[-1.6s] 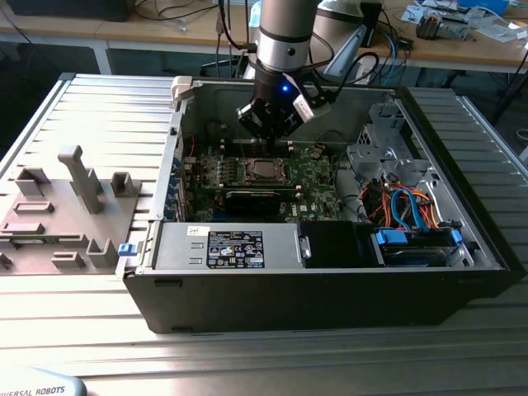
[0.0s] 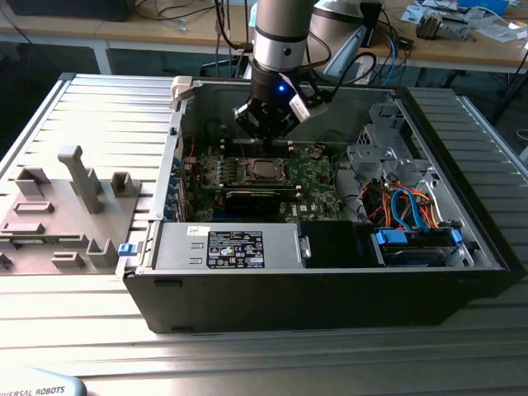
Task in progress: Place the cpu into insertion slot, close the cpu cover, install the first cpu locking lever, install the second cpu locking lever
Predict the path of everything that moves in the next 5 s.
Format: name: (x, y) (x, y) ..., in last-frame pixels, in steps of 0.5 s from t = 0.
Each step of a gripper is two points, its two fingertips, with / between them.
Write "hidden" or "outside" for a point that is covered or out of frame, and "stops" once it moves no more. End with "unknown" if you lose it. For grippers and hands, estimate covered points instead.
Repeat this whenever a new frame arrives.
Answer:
gripper: (265, 151)/(265, 151) (264, 151)/(263, 151) (261, 151)/(261, 151) (261, 151)/(261, 151) (260, 151)/(259, 151) (259, 151)/(259, 151) (258, 150)/(257, 150) stops

